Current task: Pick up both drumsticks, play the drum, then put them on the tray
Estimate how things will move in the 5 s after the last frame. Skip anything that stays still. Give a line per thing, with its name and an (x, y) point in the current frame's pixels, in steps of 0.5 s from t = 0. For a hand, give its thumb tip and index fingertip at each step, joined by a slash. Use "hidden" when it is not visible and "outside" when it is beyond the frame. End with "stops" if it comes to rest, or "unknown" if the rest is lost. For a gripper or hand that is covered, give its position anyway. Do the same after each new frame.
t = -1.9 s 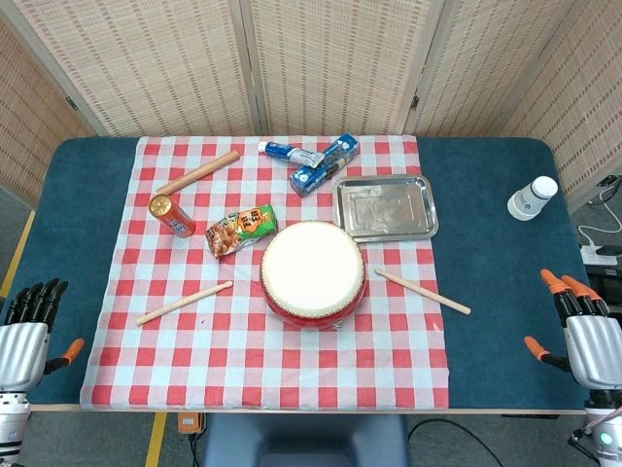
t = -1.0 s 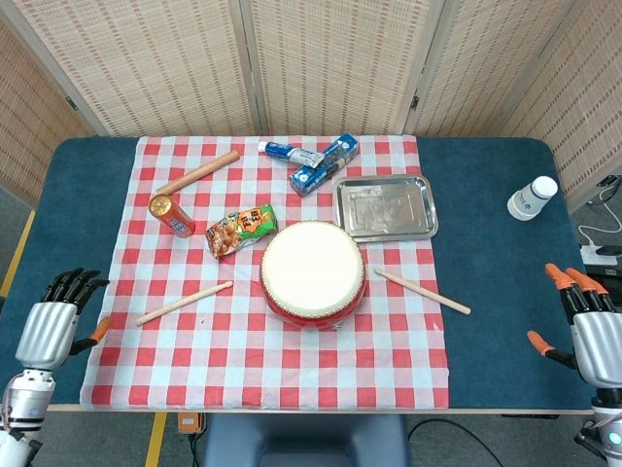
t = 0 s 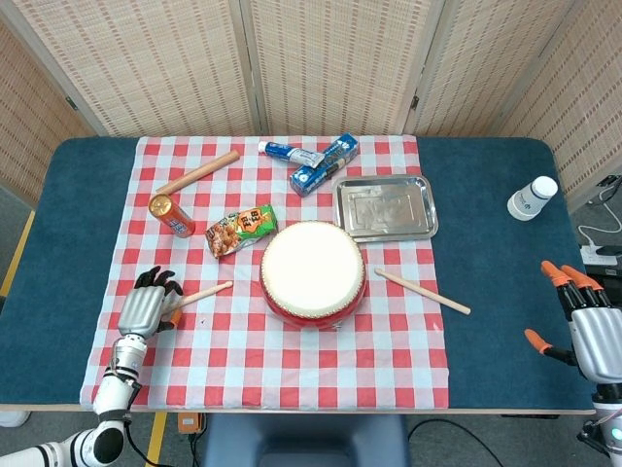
light wooden drumstick: (185, 303) (184, 303) (183, 301) (180, 296) (168, 291) (150, 293) (147, 300) (155, 307) (157, 318) (163, 331) (170, 351)
left robot hand: (180, 309)/(182, 293) (187, 308)/(187, 294) (185, 306)/(184, 295) (181, 303)/(177, 293) (169, 294)/(171, 286) (165, 290)/(171, 279) (174, 294)/(175, 285) (178, 301)/(168, 297) (197, 328)/(178, 317) (209, 344)/(185, 331) (215, 347)/(189, 340)
right robot hand: (526, 331)/(542, 262) (525, 330)/(542, 262) (527, 331)/(543, 262) (526, 330)/(542, 261) (521, 330)/(535, 261) (520, 331)/(533, 263) stops

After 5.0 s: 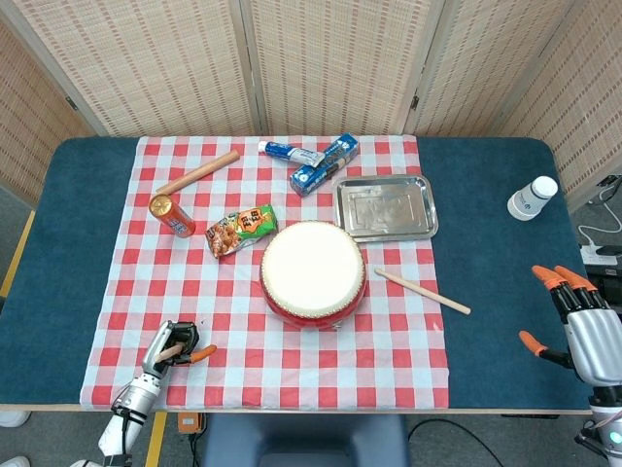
light wooden drumstick: (170, 351) (176, 327) (176, 328) (169, 326) (162, 330) (159, 333) (159, 334) (160, 334) (161, 335) stops
light wooden drumstick: (423, 291) (423, 291) (423, 291) (423, 291) (423, 291) (423, 291) (422, 287) (420, 282) (417, 279) (423, 277) (427, 280)
left robot hand: (215, 347)/(189, 340) (205, 330)/(187, 336) (192, 324)/(180, 332) (173, 320)/(164, 330) (167, 323)/(158, 335) (165, 325)/(155, 338) (165, 327)/(155, 339) (166, 328)/(156, 339) (168, 329)/(158, 340) stops
right robot hand: (520, 332)/(533, 267) (521, 332)/(534, 267) (522, 333)/(535, 270) (482, 308)/(484, 282) (425, 294)/(424, 274) (402, 287)/(399, 271) (400, 285)/(399, 273) (404, 281)/(402, 268) (415, 273)/(406, 259) (416, 286)/(403, 269) (414, 299)/(409, 283)

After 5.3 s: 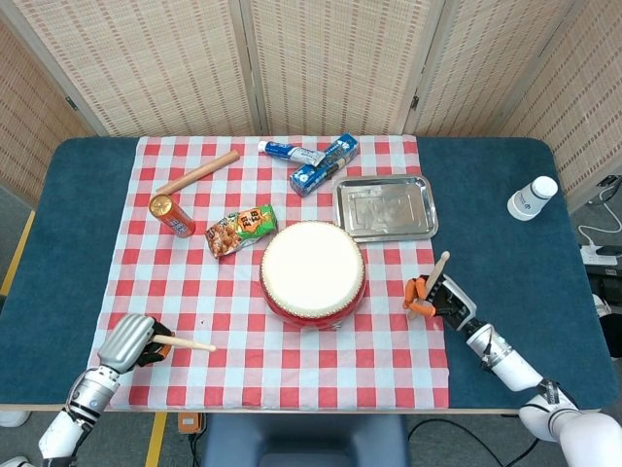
light wooden drumstick: (166, 340) (168, 341) (167, 341) (171, 337) (181, 325) (199, 306) (207, 267) (225, 260) (234, 258) (232, 252) (244, 265)
light wooden drumstick: (429, 286) (435, 288) (422, 289) (421, 294) (441, 281) (438, 252) (397, 238) (379, 233) (375, 234) (377, 240) (373, 234)
left robot hand: (173, 334)/(162, 344) (175, 335)/(164, 345) (174, 334)/(163, 345) (176, 331)/(165, 341) (185, 319)/(174, 329) (202, 301)/(190, 310) (205, 264)/(195, 273) (223, 258)/(212, 265) (231, 257)/(221, 263) (229, 252)/(219, 257) (240, 265)/(230, 269)
right robot hand: (410, 306)/(421, 295) (400, 319)/(422, 311) (394, 306)/(422, 310) (400, 301)/(424, 307) (420, 290)/(437, 292) (417, 262)/(429, 266) (379, 247)/(389, 249) (362, 243)/(372, 244) (358, 244)/(368, 244) (359, 250)/(368, 250) (355, 244)/(365, 244)

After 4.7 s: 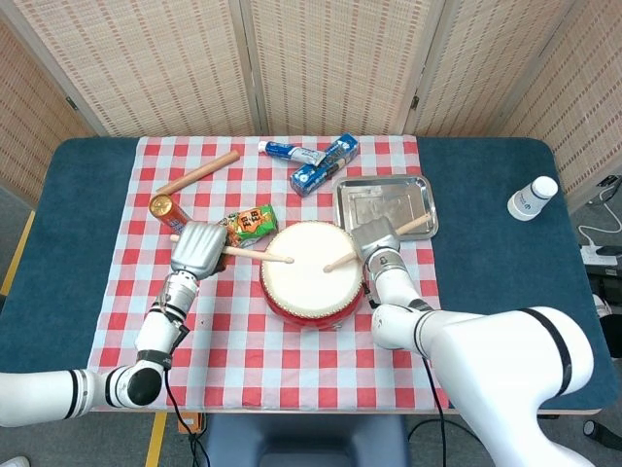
light wooden drumstick: (231, 250) (247, 269) (246, 265) (249, 269) (232, 260) (206, 256) (184, 261) (168, 261) (161, 261) (163, 261) (174, 256)
light wooden drumstick: (377, 243) (371, 231) (372, 234) (370, 233) (373, 237) (401, 224) (418, 210) (399, 210) (396, 211) (387, 227) (385, 230)
left robot hand: (227, 250)/(218, 255) (244, 268)/(234, 272) (243, 264)/(232, 268) (245, 268)/(235, 272) (228, 259)/(218, 264) (204, 254)/(193, 262) (184, 259)/(173, 267) (170, 259)/(159, 267) (162, 259)/(152, 267) (164, 259)/(153, 267) (176, 254)/(164, 262)
right robot hand: (359, 253)/(368, 253) (354, 242)/(363, 242) (354, 245)/(363, 245) (353, 244)/(363, 244) (356, 247)/(366, 247) (384, 233)/(393, 236) (403, 217)/(410, 223) (387, 218)/(393, 221) (385, 217)/(388, 211) (382, 233)/(378, 190) (372, 239)/(362, 191)

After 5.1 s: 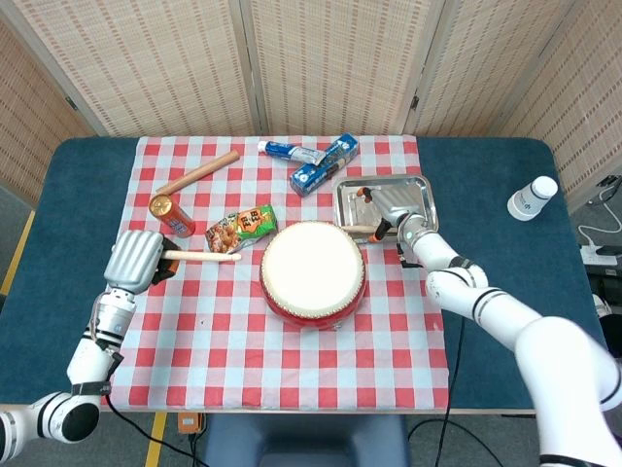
light wooden drumstick: (177, 255) (214, 250) (244, 255) (261, 254) (271, 257) (274, 258) (274, 256) (275, 257) (276, 256) (275, 261) (286, 256)
left robot hand: (179, 253)/(167, 261) (214, 249)/(202, 254) (241, 254)/(230, 258) (257, 253)/(246, 256) (265, 256)/(256, 258) (268, 257)/(259, 259) (269, 256)/(261, 257) (271, 257)/(267, 247) (272, 255)/(279, 210) (267, 255)/(274, 198) (256, 250)/(260, 193)
right robot hand: (370, 239)/(359, 193) (367, 248)/(351, 198) (327, 275)/(309, 228) (302, 281)/(290, 245) (289, 275)/(289, 256) (285, 269)/(290, 259) (285, 265)/(291, 259) (287, 264)/(294, 258) (294, 260)/(298, 255) (297, 261)/(304, 257) (312, 258)/(319, 253)

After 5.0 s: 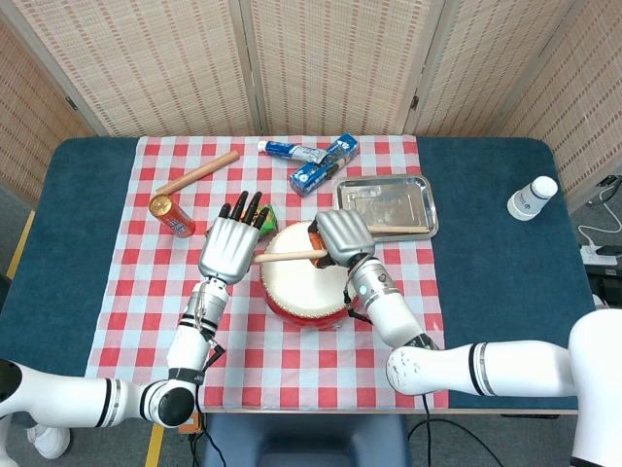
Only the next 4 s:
light wooden drumstick: (286, 256) (317, 251) (356, 227) (384, 205) (390, 205) (387, 207) (388, 216) stops
left robot hand: (256, 250)/(260, 193) (244, 248)/(247, 189) (228, 246)/(226, 188) (208, 246)/(201, 187) (191, 248)/(183, 190) (185, 248)/(177, 191) (175, 245)/(170, 190) (136, 251)/(124, 197) (98, 285)/(79, 230)
right robot hand: (312, 258)/(319, 253) (337, 250)/(344, 245) (375, 229)/(382, 221) (404, 209)/(410, 201) (408, 212)/(412, 201) (400, 217)/(404, 192) (403, 214)/(408, 162) (445, 239)/(446, 172) (501, 303)/(509, 232)

